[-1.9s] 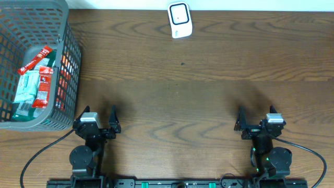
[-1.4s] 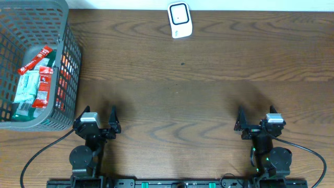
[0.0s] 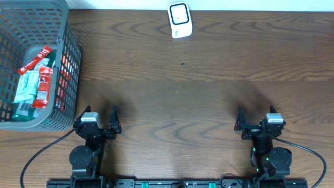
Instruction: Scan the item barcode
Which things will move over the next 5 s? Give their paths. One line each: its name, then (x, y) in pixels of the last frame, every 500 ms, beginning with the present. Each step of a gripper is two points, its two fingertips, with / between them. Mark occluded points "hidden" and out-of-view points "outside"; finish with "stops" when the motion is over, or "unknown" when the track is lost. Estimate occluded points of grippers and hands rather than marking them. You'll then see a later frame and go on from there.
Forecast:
robot's left gripper: (92, 106)/(115, 106) (92, 106)/(115, 106) (92, 106)/(115, 106) (96, 106)/(120, 108) (87, 102)/(117, 110) (89, 40)/(119, 43) (28, 36)/(46, 19) (19, 61)/(35, 42) (37, 57)/(53, 41) (41, 52)/(58, 37) (49, 61)/(66, 48)

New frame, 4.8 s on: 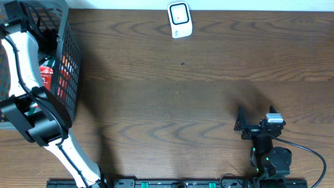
small orange and white box: (65, 64) (65, 66) (67, 68) (68, 71) (60, 67) hidden (172, 88) (179, 92) (183, 95) stops
robot's left gripper: (47, 58)/(64, 44) (53, 68)/(69, 55) (59, 67)/(73, 53) (67, 69)/(74, 64) (60, 69)/(63, 66) (16, 28)/(21, 24) (143, 66)/(148, 65) (171, 89)/(187, 90) (185, 88)/(186, 88) (181, 92)/(184, 93) (184, 91)/(192, 97)

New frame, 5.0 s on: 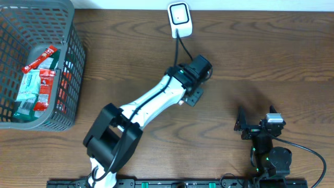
small orange and white box: (183, 95) hidden hidden hidden hidden (200, 85) (206, 86) (207, 88) (206, 88) stops
robot's left gripper: (184, 91)/(192, 97) (182, 94)/(189, 100) (180, 92)/(187, 98) (179, 93)/(185, 98) (182, 95)/(183, 96) (199, 85)/(199, 85) (205, 85)/(206, 85) (208, 88)/(208, 87) (204, 87)/(207, 86) (201, 87)/(208, 85) (189, 71)/(201, 70)

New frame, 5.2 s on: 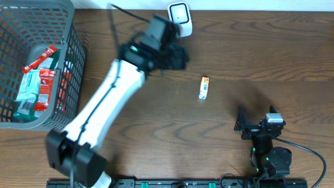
red snack bag: (52, 91) (52, 91) (52, 91) (52, 91) (53, 91) (56, 91) (55, 88) (84, 88) (121, 88) (157, 88) (158, 86)
robot's left gripper: (170, 56)/(185, 56) (28, 28)/(48, 14) (8, 84)/(27, 65) (25, 95)/(46, 79) (39, 102)/(57, 88) (51, 97)/(63, 85) (57, 91)/(58, 90) outside (61, 42)/(62, 41) (153, 70)/(154, 70) (156, 74)/(158, 74)

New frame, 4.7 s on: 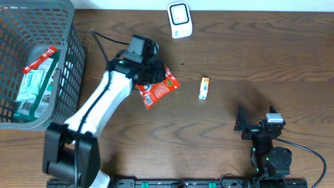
red snack bag: (158, 86) (158, 86) (158, 85) (158, 85) (158, 85) (159, 85) (160, 85) (164, 86) (164, 87) (177, 89) (186, 90)
robot's left gripper: (164, 74)/(164, 74) (151, 79)/(152, 79) (152, 87)/(153, 87) (157, 80)/(158, 80) (160, 79)/(162, 79) (131, 74)/(133, 74) (144, 87)/(146, 87) (145, 88)/(147, 88) (146, 89)/(148, 89) (163, 91)/(166, 91) (173, 94)/(176, 94)

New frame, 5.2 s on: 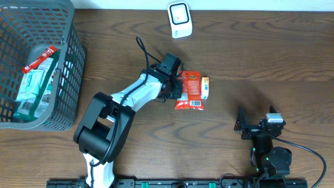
robot's left gripper: (174, 93)/(177, 93) (171, 92)/(178, 93) (91, 30)/(114, 24) (10, 56)/(30, 40) (32, 68)/(50, 54) (38, 69)/(55, 53) (12, 52)/(31, 33) (14, 59)/(33, 40) (28, 79)/(47, 64) (28, 87)/(47, 74) (32, 89)/(44, 82)

